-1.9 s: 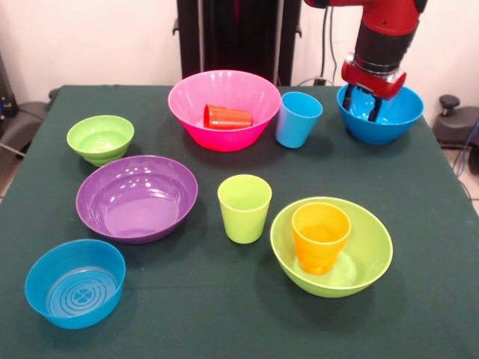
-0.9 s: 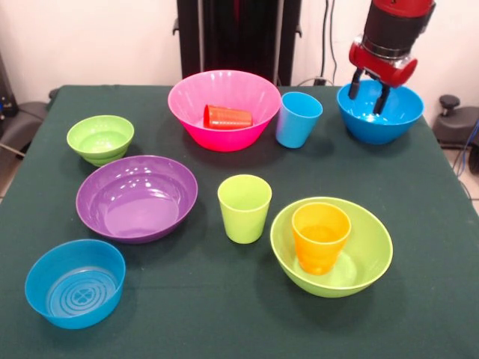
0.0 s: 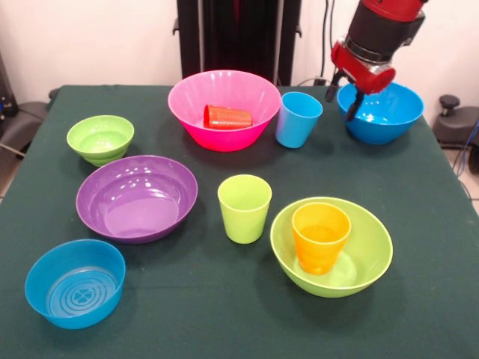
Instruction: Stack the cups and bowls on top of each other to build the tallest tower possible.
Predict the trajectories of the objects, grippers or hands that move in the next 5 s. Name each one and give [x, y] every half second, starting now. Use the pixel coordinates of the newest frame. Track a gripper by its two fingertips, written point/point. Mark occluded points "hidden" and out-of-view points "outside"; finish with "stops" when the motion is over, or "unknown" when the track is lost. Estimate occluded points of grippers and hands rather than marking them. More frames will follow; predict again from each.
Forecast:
gripper: [343, 119]/[329, 104] [325, 113]/[315, 97] [319, 105]/[311, 89] [322, 106]/[314, 89] [335, 108]/[328, 92] [342, 110]/[338, 94] [346, 115]/[342, 100] [350, 119]/[345, 104] [353, 121]/[350, 106] [360, 123]/[357, 109] [362, 129]/[359, 117]

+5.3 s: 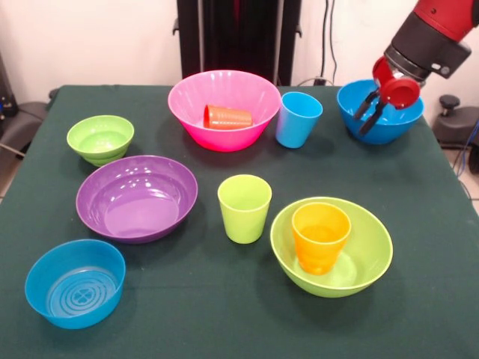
gripper: [357, 132]/[354, 121] [347, 137]/[343, 127] [348, 131]/[345, 119] [349, 114]/[349, 101] [351, 108]/[351, 95] [354, 109]/[353, 96] [348, 108]/[346, 95] [347, 108]/[346, 95] [350, 108]/[348, 96] [363, 101]/[358, 84] [398, 77]/[387, 59]

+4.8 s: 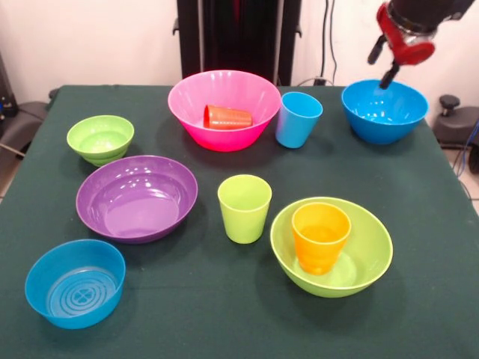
gripper: [381, 84]/[372, 66] [422, 78]/[408, 60] [443, 90]/[424, 76] [452, 94]/[431, 83] [444, 98]/[422, 88] [422, 92]/[401, 81] [404, 89]/[384, 77] [393, 90]/[374, 77] [388, 89]/[369, 76] [388, 89]/[370, 75] [403, 90]/[385, 74]

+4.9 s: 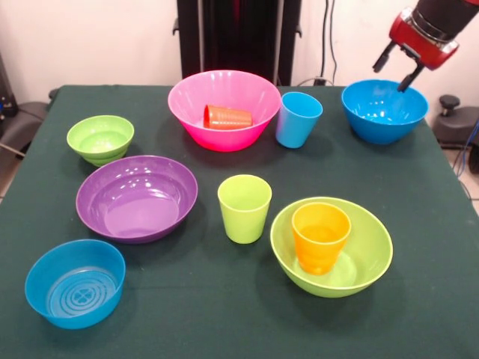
deep blue bowl: [385, 111] [385, 111] [385, 111] [385, 111] [386, 109] [383, 110] [381, 111] [381, 111] [379, 109] [371, 105] [364, 101]
gripper: [398, 90]/[380, 75] [410, 79]/[395, 63] [407, 72]/[393, 55] [412, 100]/[398, 82] [410, 123]/[396, 105] [414, 130]/[400, 111] [414, 131]/[400, 113] [417, 132]/[403, 114] [408, 127]/[394, 110] [397, 120]/[384, 104] [386, 113]/[386, 113]

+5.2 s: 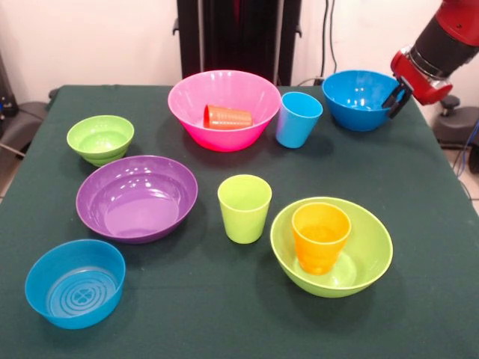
deep blue bowl: [363, 100] [364, 101] [361, 85] [355, 56] [355, 64] [355, 99] [339, 127] [333, 128] [342, 102] [355, 103] [359, 113]
gripper: [386, 115]/[386, 115] [387, 115]/[387, 115] [384, 94]/[384, 94] [380, 69]/[380, 69] [382, 75]/[382, 75] [390, 118]/[390, 118] [366, 147]/[366, 147] [358, 148]/[358, 148] [365, 123]/[365, 123] [385, 129]/[385, 129] [389, 144]/[389, 144]

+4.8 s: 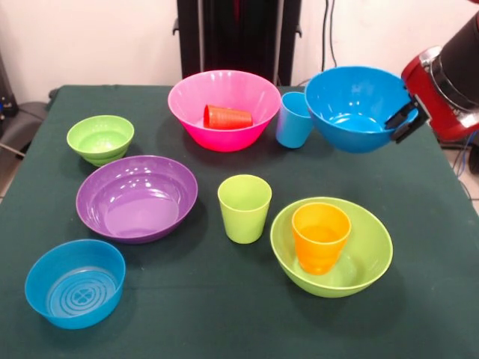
deep blue bowl: [361, 109] [355, 118] [340, 129] [337, 132] [338, 130] [356, 103] [365, 105] [355, 125] [346, 137] [341, 128] [351, 113]
gripper: [391, 140]/[391, 140] [383, 149]/[383, 149] [368, 160]/[368, 160] [358, 164]/[358, 164] [367, 165]/[367, 165] [384, 141]/[384, 141] [397, 140]/[397, 140] [386, 163]/[386, 163] [377, 180]/[377, 180] [376, 167]/[376, 167] [391, 151]/[391, 151]

